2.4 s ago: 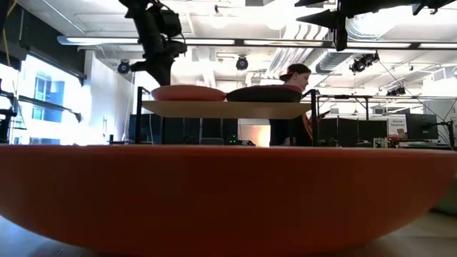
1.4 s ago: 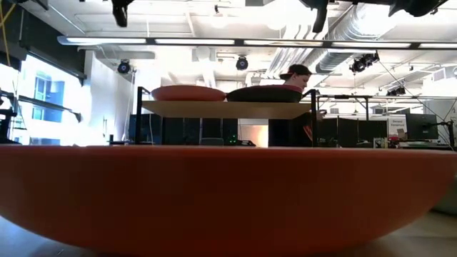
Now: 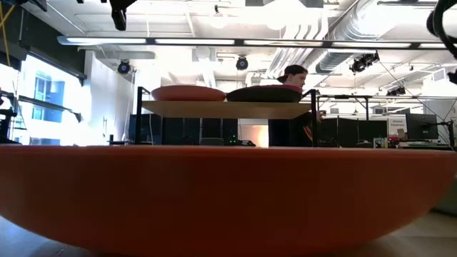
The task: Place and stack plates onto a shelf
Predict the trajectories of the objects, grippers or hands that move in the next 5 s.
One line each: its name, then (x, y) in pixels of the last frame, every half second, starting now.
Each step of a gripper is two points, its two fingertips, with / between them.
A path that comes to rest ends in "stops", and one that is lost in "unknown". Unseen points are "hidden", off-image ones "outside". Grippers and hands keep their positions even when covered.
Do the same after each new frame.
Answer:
grey-green plate: (451, 197) (451, 197) (436, 123) (380, 22) (297, 51) (265, 73) (266, 86) (267, 86) hidden hidden hidden
robot's right gripper: outside outside outside (420, 30)/(420, 30) (295, 43)/(295, 43) (296, 80)/(296, 80) (293, 87)/(293, 87) (286, 80)/(292, 84) (289, 77)/(297, 82) (288, 36)/(294, 44) outside/(296, 4)

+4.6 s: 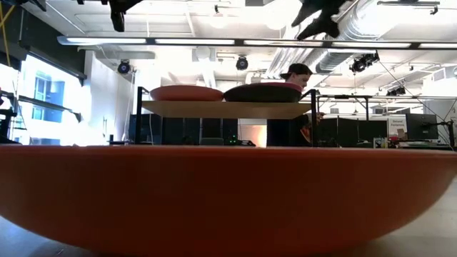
orange plate: (216, 200) (216, 200) (216, 200) (216, 200) (201, 128) (187, 56) (192, 39) (197, 54) (191, 85) stops
robot's left gripper: outside outside (138, 18)/(136, 3) (120, 120)/(129, 108) (125, 165)/(135, 156) (134, 151)/(135, 150) (171, 58)/(171, 58) (172, 63)/(172, 63) (162, 88)/(162, 88) (161, 90)/(162, 89) (164, 80)/(170, 77)
robot's right gripper: (292, 27)/(297, 38) outside/(297, 4) outside/(298, 4) (301, 7)/(301, 23) (302, 10)/(302, 26) (302, 10)/(302, 27) (301, 11)/(302, 28) stops

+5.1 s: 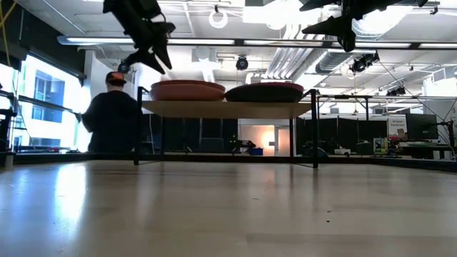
robot's left gripper: (164, 74)/(170, 70) (169, 37)/(174, 31) outside outside (123, 9)/(123, 9) (122, 16)/(122, 16) (123, 17)/(123, 17) (123, 17)/(123, 17) (123, 17)/(123, 17) (124, 20)/(124, 20) (124, 24)/(124, 24)
robot's right gripper: (300, 12)/(302, 30) (299, 8)/(301, 26) outside outside outside outside outside outside (365, 15)/(365, 15) (363, 22)/(363, 22) (356, 54)/(356, 54)

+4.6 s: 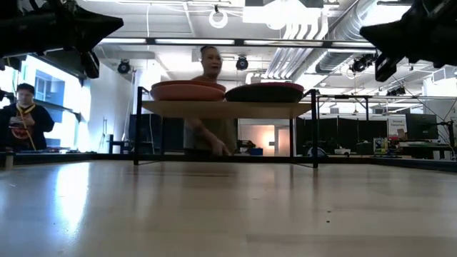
robot's left gripper: (124, 22)/(124, 22) (124, 24)/(124, 24) (124, 23)/(124, 23) (125, 34)/(125, 34) (120, 64)/(120, 64) (118, 58)/(118, 58) stops
robot's right gripper: (361, 31)/(361, 31) (356, 62)/(356, 62) (356, 67)/(356, 67) stops

